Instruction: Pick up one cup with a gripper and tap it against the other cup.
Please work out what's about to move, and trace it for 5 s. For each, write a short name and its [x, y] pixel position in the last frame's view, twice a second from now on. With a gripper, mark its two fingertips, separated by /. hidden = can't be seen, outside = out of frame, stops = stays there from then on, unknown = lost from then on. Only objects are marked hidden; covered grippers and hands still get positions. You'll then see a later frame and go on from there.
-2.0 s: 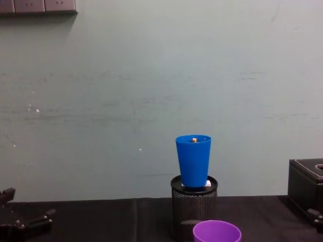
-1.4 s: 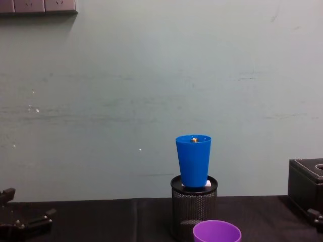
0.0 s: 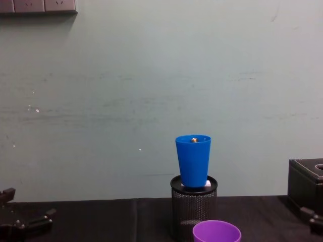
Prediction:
purple plastic cup: [217, 241] [217, 241] [217, 241] [217, 241] [216, 241] [215, 241] [214, 241] [214, 241] [211, 229] [209, 192] [208, 165]
robot's right gripper: [303, 214]/outside outside/[293, 232] outside/[254, 240] outside/[235, 230] outside/[226, 224] outside/[216, 222] outside/[215, 226] outside/[213, 227] [187, 223]/[209, 206] [184, 177]/[207, 166] [182, 142]/[205, 135]

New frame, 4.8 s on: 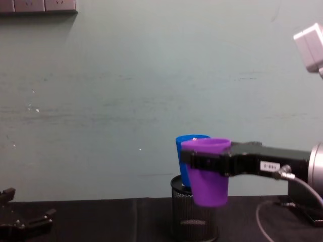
purple plastic cup: [207, 171] [208, 156] stops
robot's right gripper: [182, 156]/[205, 147] [183, 141]/[206, 133] stops

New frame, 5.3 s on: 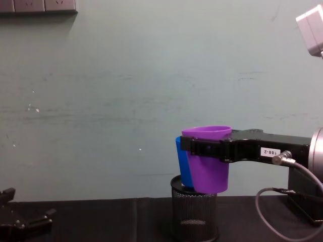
purple plastic cup: [208, 159] [208, 159] [208, 159] [205, 169] [201, 171] [197, 168] [198, 161] [198, 154] stops
robot's right gripper: [182, 143]/[205, 136] [182, 143]/[205, 136] [182, 143]/[206, 136] [180, 152]/[203, 145] [176, 157]/[198, 152] [174, 155]/[196, 148] [175, 148]/[197, 142] [177, 139]/[198, 134] stops

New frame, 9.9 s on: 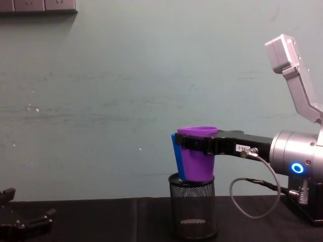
purple plastic cup: [198, 153] [198, 153] [198, 153] [198, 153] [198, 158] [198, 164] [198, 169] [202, 208] [208, 228] [214, 241] [215, 241]
robot's right gripper: [177, 139]/[198, 134] [177, 139]/[198, 134] [177, 139]/[198, 134] [177, 139]/[198, 134] [177, 139]/[198, 134] [176, 145]/[197, 139] [174, 154]/[198, 146] [175, 194]/[201, 182] [179, 228]/[206, 214] [189, 232]/[215, 220] [191, 237]/[217, 223]

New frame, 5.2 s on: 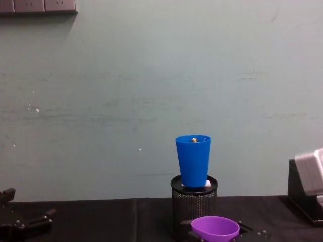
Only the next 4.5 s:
robot's right gripper: [191, 238]/[216, 224] [190, 238]/[217, 223] [185, 238]/[220, 219] [188, 186]/[226, 170] [230, 175]/[270, 165] [248, 185]/[290, 177] stops

